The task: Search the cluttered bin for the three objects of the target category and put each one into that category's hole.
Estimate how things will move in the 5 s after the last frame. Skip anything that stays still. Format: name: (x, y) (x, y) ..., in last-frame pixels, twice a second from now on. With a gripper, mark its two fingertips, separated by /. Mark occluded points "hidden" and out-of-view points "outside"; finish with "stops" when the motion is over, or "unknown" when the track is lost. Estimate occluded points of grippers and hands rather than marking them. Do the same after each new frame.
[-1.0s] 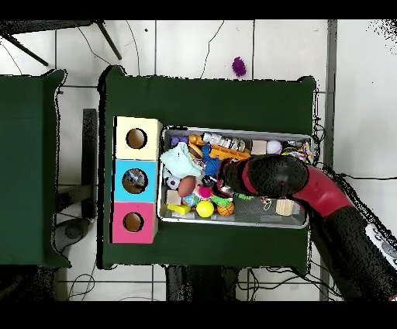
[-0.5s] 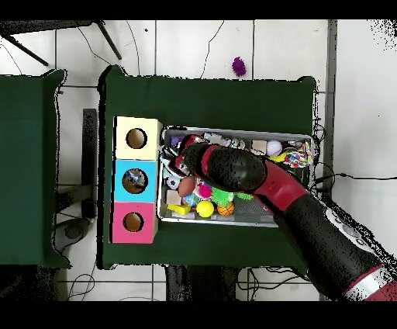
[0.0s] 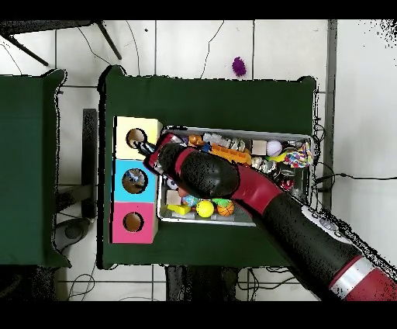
small blue-gray toy: (132, 143) (134, 157) (132, 163) (128, 164) (114, 178) (100, 182) (100, 181) (116, 179) (125, 178) (119, 182) (111, 186)
gripper: (145, 145)/(147, 144) (141, 159)/(142, 157) (137, 160)/(138, 159) (132, 163)/(133, 161) (121, 178)/(122, 177) (111, 183)/(113, 182) (111, 183)/(112, 181) (121, 179)/(122, 178) (129, 177)/(130, 175) (121, 184)/(122, 182) (117, 186)/(118, 184)

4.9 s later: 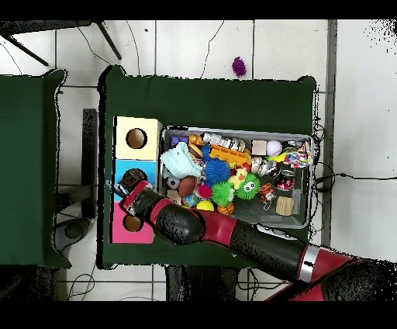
small blue-gray toy: (110, 186) (112, 186) (119, 189) (120, 191) (120, 186) (122, 175) (123, 171) (123, 171) (127, 181) (131, 180) (136, 179)
gripper: (117, 185)/(118, 184) (119, 186)/(120, 184) (122, 188)/(123, 187) (122, 190)/(123, 189) (121, 187)/(122, 185) (124, 172)/(125, 170) (124, 171)/(125, 169) (124, 172)/(125, 170) (128, 181)/(129, 180) (127, 186)/(133, 175) (132, 183)/(137, 172)

